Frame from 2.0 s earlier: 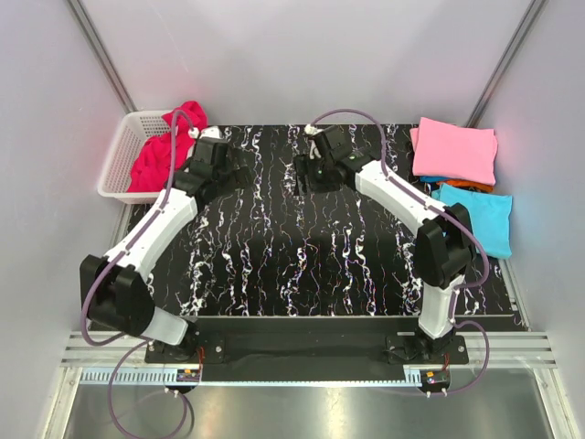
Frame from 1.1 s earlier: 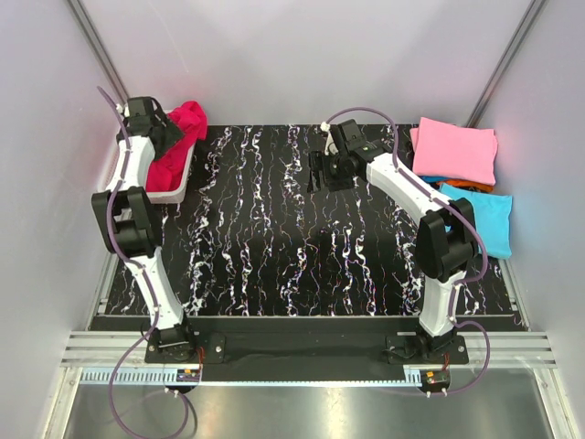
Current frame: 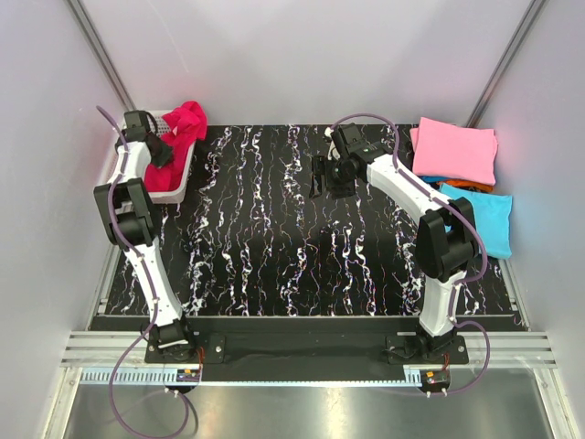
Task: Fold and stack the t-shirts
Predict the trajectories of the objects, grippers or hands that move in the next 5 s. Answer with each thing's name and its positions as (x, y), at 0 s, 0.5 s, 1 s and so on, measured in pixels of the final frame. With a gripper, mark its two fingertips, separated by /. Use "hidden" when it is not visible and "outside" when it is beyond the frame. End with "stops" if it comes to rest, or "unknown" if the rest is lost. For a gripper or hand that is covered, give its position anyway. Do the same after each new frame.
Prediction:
red t-shirt: (175, 144) (217, 162) (259, 181) (297, 204) (328, 232) (335, 239) stops
robot's left gripper: (172, 159)/(172, 159) (170, 148)/(170, 148) (220, 100)/(220, 100) (305, 173)/(309, 174) (267, 184)/(294, 182) (262, 198)/(286, 191) (257, 195)/(279, 187) (257, 194)/(279, 186) (261, 190)/(278, 183) (268, 188)/(274, 185) (267, 187)/(267, 187)
robot's right gripper: (312, 198)/(332, 198) (312, 199)/(332, 200) (339, 182)/(360, 186) (372, 160)/(394, 168) (360, 188)/(381, 196) (354, 208)/(374, 216) stops

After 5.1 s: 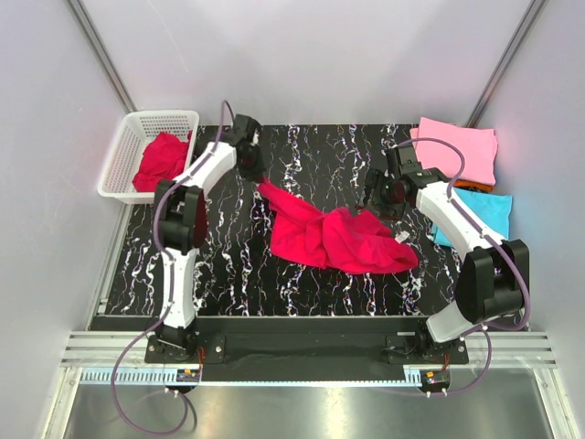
red t-shirt: (333, 237) (294, 213) (255, 188) (265, 202) (274, 223) (262, 241) (264, 243) (265, 244) (266, 225) (266, 200) (267, 175)
robot's left gripper: (262, 180)/(262, 180) (220, 107)/(220, 107) (233, 129)/(233, 129) (257, 110)/(257, 110) (211, 128)/(212, 129) (219, 142)/(220, 143) (216, 137)/(217, 137) (220, 137)/(220, 137) (215, 136)/(216, 136) (200, 134)/(200, 134) (133, 112)/(133, 112)
robot's right gripper: (357, 208)/(379, 216) (359, 215)/(379, 223) (330, 201)/(349, 206) (322, 189)/(340, 194) (329, 177)/(349, 182) (316, 184)/(335, 188) (308, 228)/(326, 229) (324, 242)/(343, 243) (320, 242)/(326, 243) (338, 213)/(338, 213) (413, 117)/(413, 117)

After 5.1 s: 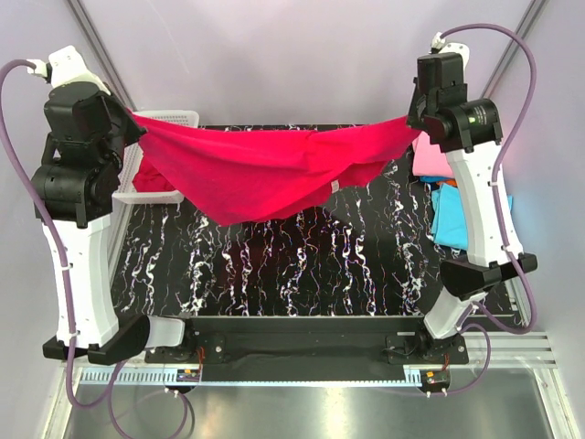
red t-shirt: (267, 168) (283, 205) (299, 241) (305, 249) (302, 236) stops
robot's left gripper: (126, 113)/(126, 113) (131, 103)/(131, 103) (85, 159)/(86, 158) (193, 160)/(202, 155) (210, 169)/(234, 154) (241, 221)/(258, 216) (253, 258)/(269, 257) (260, 274)/(275, 273) (268, 261)/(281, 261) (268, 265)/(279, 264) (267, 272)/(273, 272)
robot's right gripper: (421, 115)/(421, 115) (487, 106)/(487, 106) (553, 124)/(553, 124) (404, 142)/(404, 142) (373, 151)/(373, 151) (364, 161)/(364, 161) (359, 172)/(359, 172) (358, 179)/(358, 179) stops

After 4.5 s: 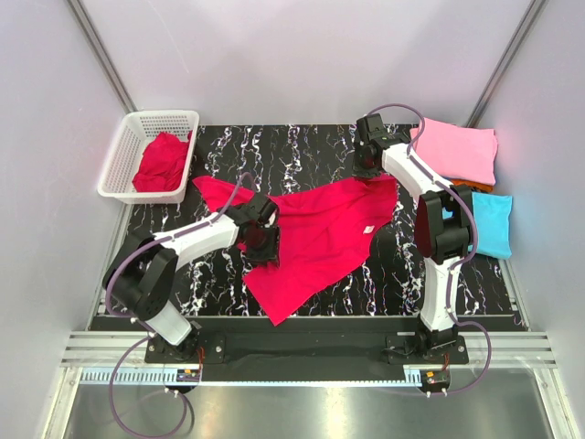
red t-shirt: (302, 234) (302, 234) (302, 234) (301, 234) (292, 233) (284, 232) (287, 230) stops
robot's left gripper: (267, 265)/(279, 265) (267, 272)/(273, 272) (269, 272)/(269, 272) (262, 196)/(262, 196) (204, 174)/(204, 174) (183, 170)/(183, 170) (190, 167)/(190, 167) (207, 171)/(207, 171) stops
robot's right gripper: (358, 179)/(358, 179) (358, 180)/(358, 180) (359, 183)/(359, 183) (363, 175)/(363, 175) (365, 180)/(367, 181) (364, 170)/(364, 170) (347, 139)/(361, 140) (345, 160)/(351, 161) (333, 176)/(338, 178) (333, 176)/(339, 178) (333, 183)/(339, 184)

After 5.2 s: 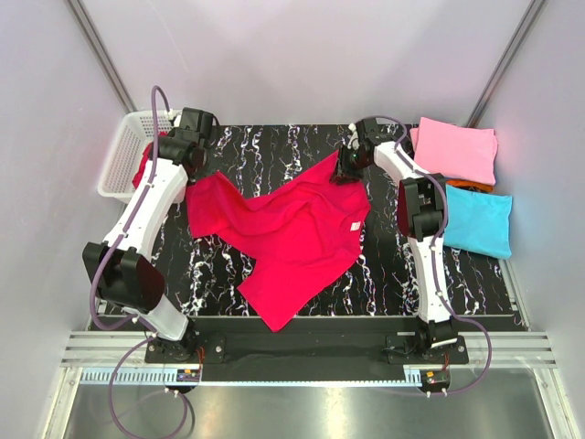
red t-shirt: (289, 230) (288, 229) (288, 228) (285, 212) (306, 173) (312, 185) (272, 219) (266, 233) stops
robot's left gripper: (207, 173)/(207, 173) (203, 174)/(203, 174) (202, 174)/(202, 174) (184, 148)/(184, 148) (163, 105)/(163, 105) (208, 120)/(208, 120) (197, 169)/(197, 169) stops
robot's right gripper: (331, 182)/(337, 184) (331, 183)/(331, 183) (333, 178)/(333, 178) (363, 123)/(363, 123) (433, 74)/(433, 74) (405, 88)/(405, 88) (328, 204)/(328, 204) (293, 241)/(301, 238) (312, 244)/(319, 243) (319, 252)/(327, 251) (323, 253)/(330, 253)

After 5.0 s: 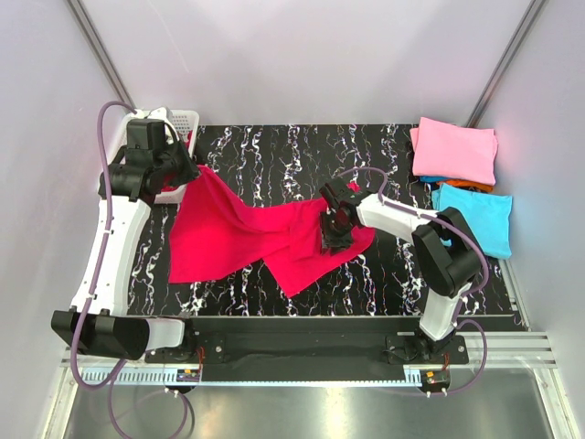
red t-shirt: (266, 233) (266, 233) (266, 233) (267, 230) (268, 226) (288, 201) (300, 182) (314, 187) (327, 221) (310, 222) (322, 175)
robot's left gripper: (199, 170)/(199, 170) (199, 170)/(199, 170) (198, 170)/(198, 170) (198, 170)/(198, 170) (195, 165)/(195, 165) (198, 113)/(198, 113) (207, 115)/(207, 115) (167, 129)/(167, 129) (143, 147)/(143, 147) (202, 135)/(202, 135) (195, 121)/(195, 121)
robot's right gripper: (323, 253)/(330, 254) (324, 258)/(330, 258) (324, 253)/(327, 253) (326, 254)/(326, 254) (349, 184)/(349, 184) (412, 118)/(412, 118) (409, 90)/(409, 90) (464, 127)/(464, 127) (500, 116)/(500, 116) (419, 106)/(419, 106) (439, 90)/(439, 90)

